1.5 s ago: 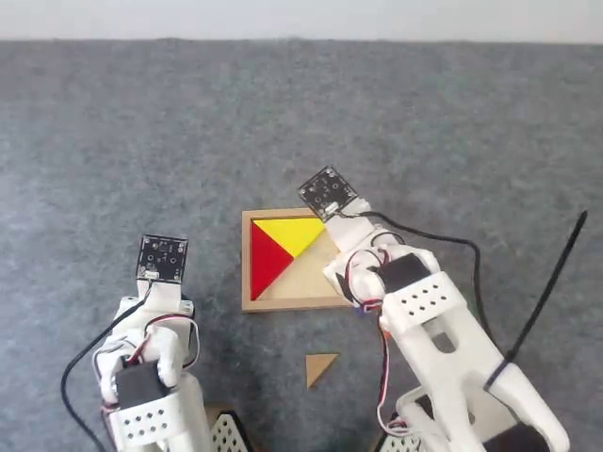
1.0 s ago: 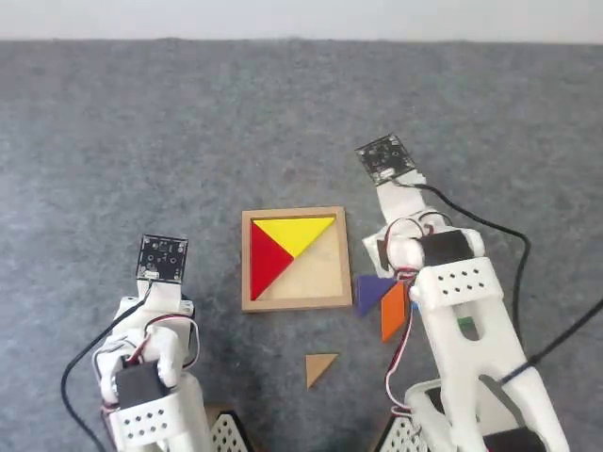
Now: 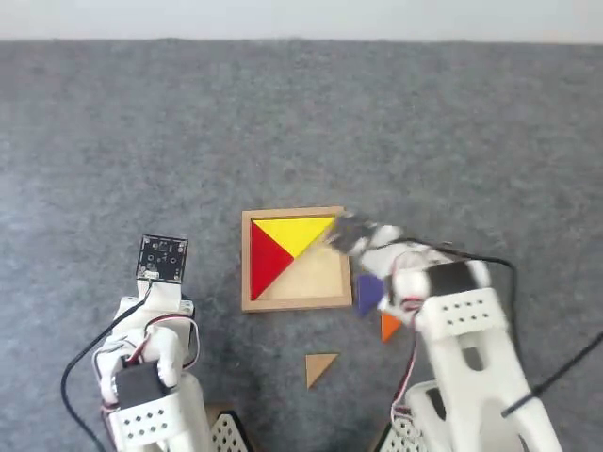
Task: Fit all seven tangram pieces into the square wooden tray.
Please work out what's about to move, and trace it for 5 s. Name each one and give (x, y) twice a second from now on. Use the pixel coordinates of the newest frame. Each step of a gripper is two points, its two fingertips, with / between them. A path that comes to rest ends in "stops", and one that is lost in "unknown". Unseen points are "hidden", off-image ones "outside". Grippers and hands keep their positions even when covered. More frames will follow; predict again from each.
purple triangle: (372, 291) hidden hidden (356, 266) (356, 266) hidden hidden hidden hidden (375, 270) (375, 270)
right gripper: (399, 306)/(410, 290) (387, 306)/(395, 285) (376, 305)/(381, 281) (375, 290)/(385, 272) (376, 278)/(391, 264) (372, 276)/(387, 259) (367, 273)/(381, 255) (361, 271)/(375, 251) (363, 269)/(379, 251) (365, 267)/(382, 250) (366, 266)/(384, 249)

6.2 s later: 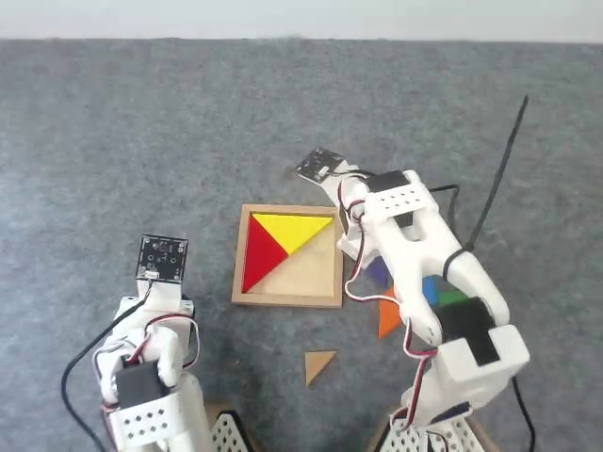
purple triangle: (377, 270) (378, 271) (375, 271) (355, 271) (335, 271) (319, 270) stops
right gripper: (367, 263)/(386, 247) (368, 265)/(386, 249) (364, 267)/(383, 252) (344, 267)/(364, 254) (324, 267)/(345, 257) (309, 267)/(330, 259) (311, 265)/(333, 257) (313, 263)/(335, 255) (314, 268)/(334, 259) (315, 275)/(333, 264) (315, 281)/(332, 270)

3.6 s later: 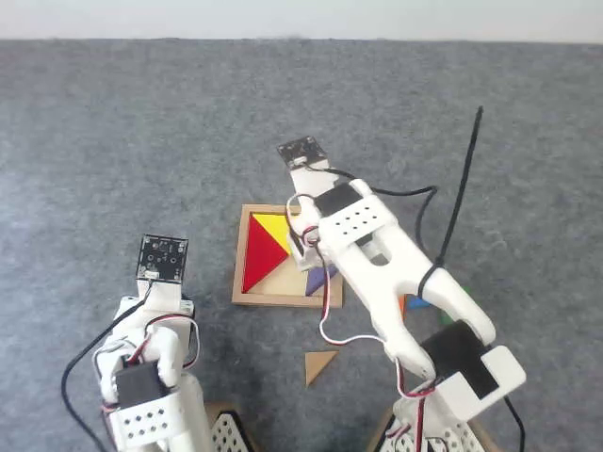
right gripper: (314, 263)/(335, 254) (314, 269)/(334, 260) (315, 276)/(333, 266) (316, 282)/(332, 271) (318, 280)/(328, 271) (334, 273)/(342, 266) (340, 276)/(346, 270) (333, 282)/(339, 276) (318, 277)/(324, 271) (309, 284)/(315, 278) (310, 291)/(316, 284)

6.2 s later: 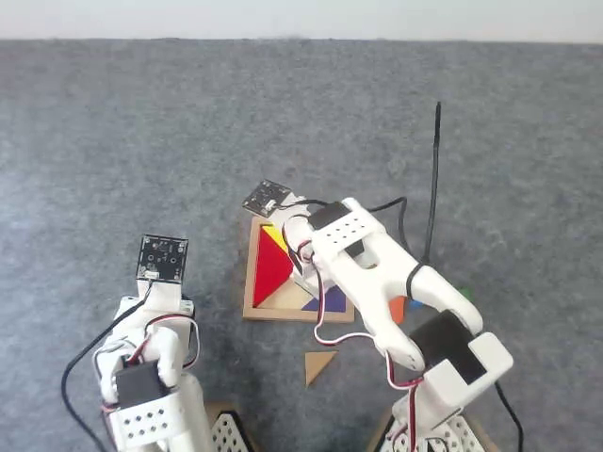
right gripper: (318, 287)/(323, 281) (386, 265)/(393, 260) (435, 259)/(443, 255) (428, 301)/(436, 296) (376, 349)/(380, 339) (336, 377)/(334, 361) (327, 382)/(319, 359) (325, 382)/(315, 354) (324, 379)/(316, 353) stops

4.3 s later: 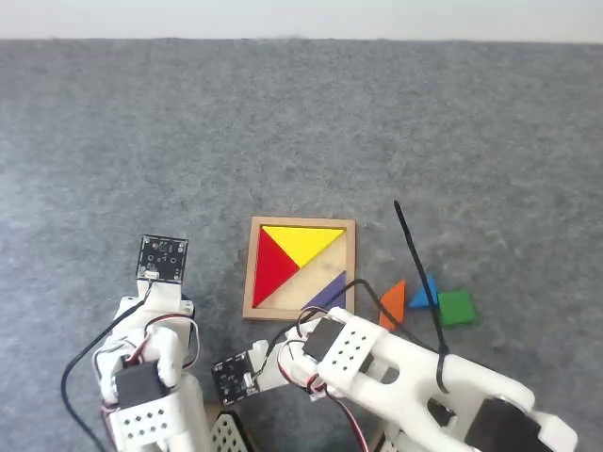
right gripper: (323, 378)/(316, 353) (321, 376)/(314, 353) (320, 375)/(314, 353) (313, 363)/(308, 341) (291, 333)/(292, 312) (282, 317)/(285, 296) (283, 313)/(287, 283) (290, 307)/(297, 282) (288, 304)/(295, 288) (307, 298)/(316, 283) (372, 308)/(383, 292)

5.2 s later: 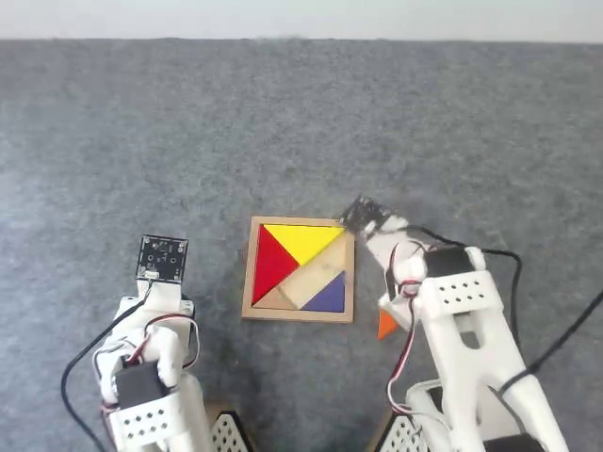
green square: hidden hidden hidden hidden hidden hidden hidden hidden (314, 279) (309, 281) (302, 285)
right gripper: (399, 312)/(410, 296) (444, 315)/(453, 282) (453, 326)/(457, 283) (454, 318)/(460, 280) (455, 311)/(463, 276) (438, 305)/(446, 272) (349, 302)/(347, 268) (322, 298)/(317, 260) (324, 288)/(329, 260) (340, 286)/(349, 265) (364, 289)/(372, 273)

